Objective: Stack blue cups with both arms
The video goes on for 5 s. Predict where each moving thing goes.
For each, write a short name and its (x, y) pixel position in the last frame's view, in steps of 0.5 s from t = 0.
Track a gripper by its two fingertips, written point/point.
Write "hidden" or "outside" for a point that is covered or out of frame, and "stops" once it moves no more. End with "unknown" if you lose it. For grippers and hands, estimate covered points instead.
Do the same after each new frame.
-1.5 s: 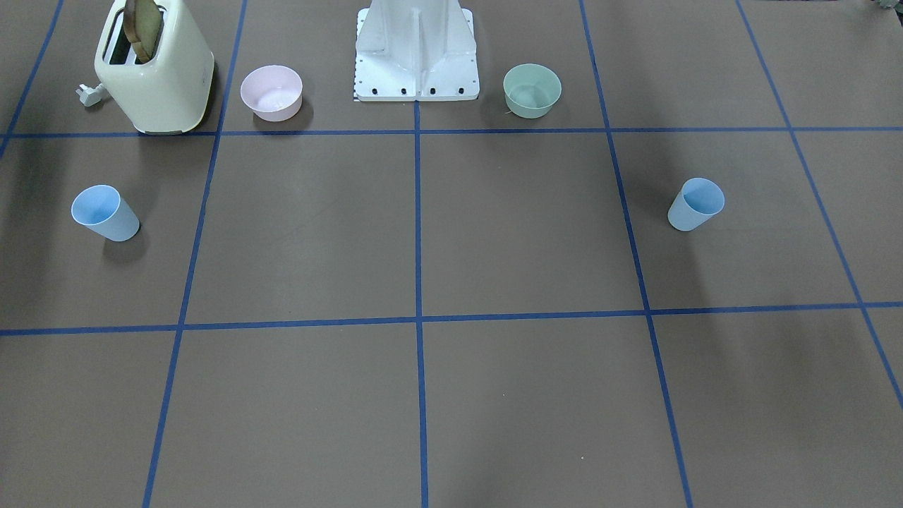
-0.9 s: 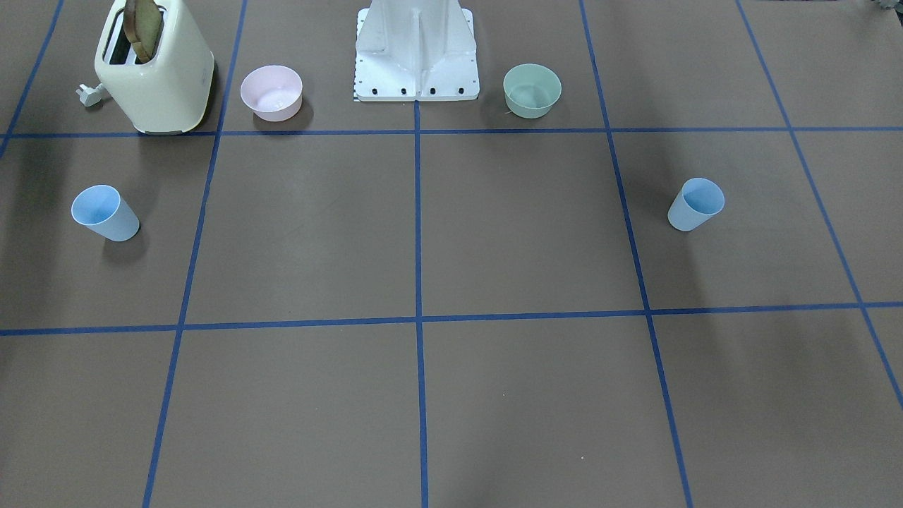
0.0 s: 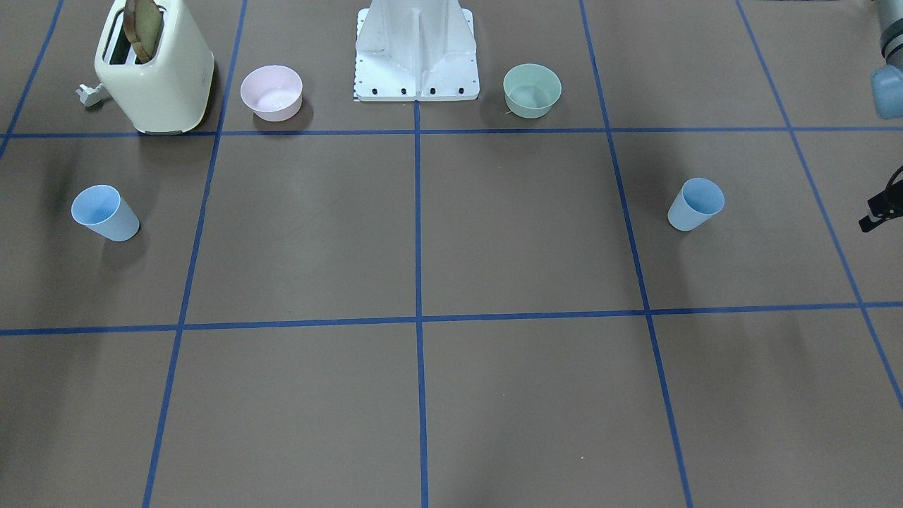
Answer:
light blue cup: (696, 205) (696, 205) (696, 205) (696, 205) (696, 205) (696, 205) (696, 205) (695, 205) (694, 205) (685, 206) (662, 209)
robot's left gripper: outside/(865, 227) (845, 231)/(800, 227) (801, 215)/(756, 211) (775, 202)/(730, 198) (758, 197)/(715, 194) (744, 194)/(707, 192) (733, 193)/(700, 191) (730, 194)/(700, 192) (724, 199)/(701, 198) (710, 199)/(708, 199) (706, 198)/(705, 198)
robot's right gripper: outside (36, 211)/outside (48, 203)/outside (65, 198)/(8, 221) (75, 202)/(18, 224) (80, 206)/(23, 228) (85, 208)/(28, 229) (98, 211)/(46, 231) stops

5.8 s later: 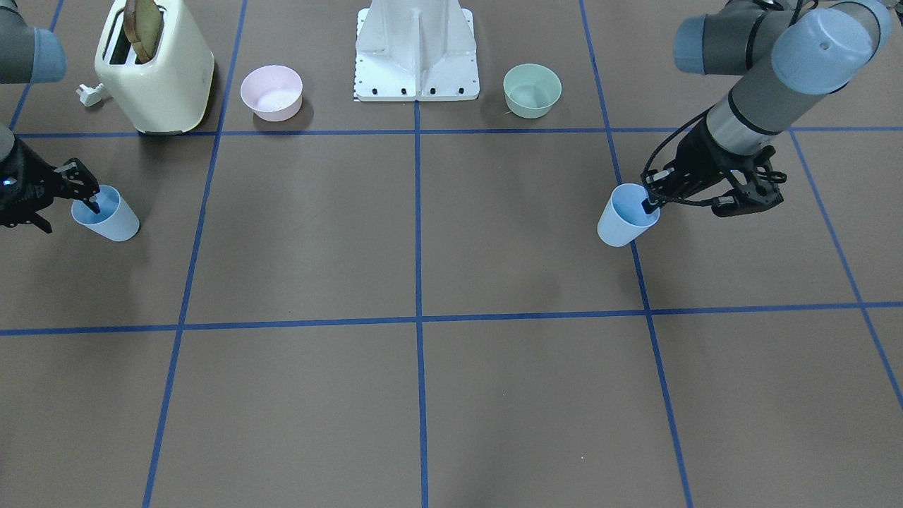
light blue cup: (626, 214) (584, 219) (541, 224) (491, 234) (440, 246) (427, 250) (418, 254) stops
light blue cup: (106, 213) (106, 212) (107, 212) (110, 222) (114, 234) (131, 230) (153, 225) (221, 212) (287, 204) (346, 215) (405, 226)
robot's left gripper: (648, 209)/(647, 209) (599, 211)/(597, 212) (567, 217)/(565, 218) (504, 217)/(502, 217) (464, 238)/(462, 238) (446, 245)/(444, 245) (442, 248)/(439, 248) (456, 249)/(421, 248) (529, 249)/(478, 248) (600, 238)/(546, 234) (614, 236)/(560, 232)
robot's right gripper: (98, 212)/(51, 230) (91, 220)/(74, 227) (87, 222)/(86, 222) (89, 229)/(87, 230) (88, 243)/(87, 244) (104, 244)/(102, 244) (123, 235)/(121, 236) (161, 228)/(159, 229) (269, 214)/(267, 215) (346, 230)/(344, 230) (383, 236)/(381, 237)

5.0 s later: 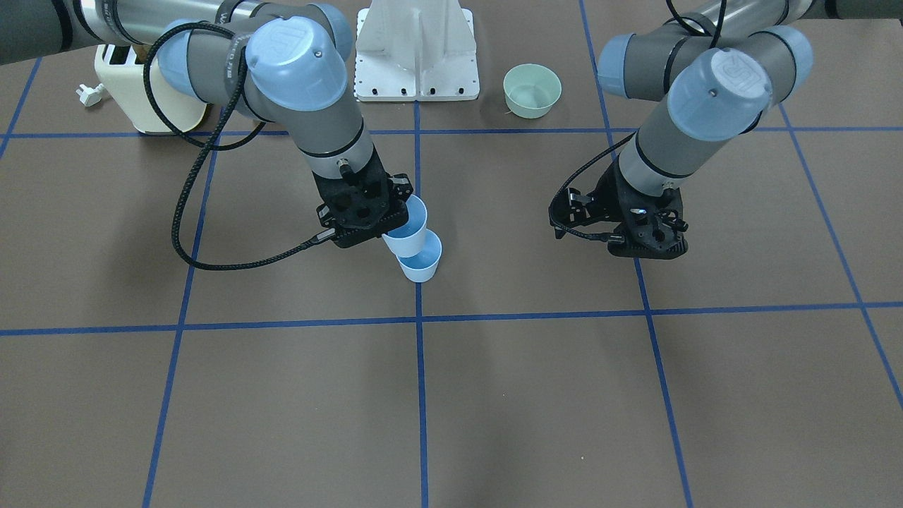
light blue cup: (405, 226) (413, 229) (416, 231) (416, 235) (417, 242) (418, 249) stops
robot's left gripper: (614, 236)/(560, 232) (617, 236)/(563, 233) (617, 236)/(564, 233) (618, 237)/(565, 233) (623, 237)/(569, 233) (653, 241)/(597, 236) (749, 252)/(690, 243) (861, 253)/(798, 241) outside/(875, 234) outside/(891, 223) outside/(894, 218)
robot's right gripper: (383, 236)/(381, 237) (396, 240)/(394, 241) (398, 241)/(396, 241) (400, 240)/(393, 243) (415, 234)/(368, 252) (399, 252)/(341, 272) (346, 289)/(282, 308) (202, 328)/(130, 347) (18, 327)/outside outside outside

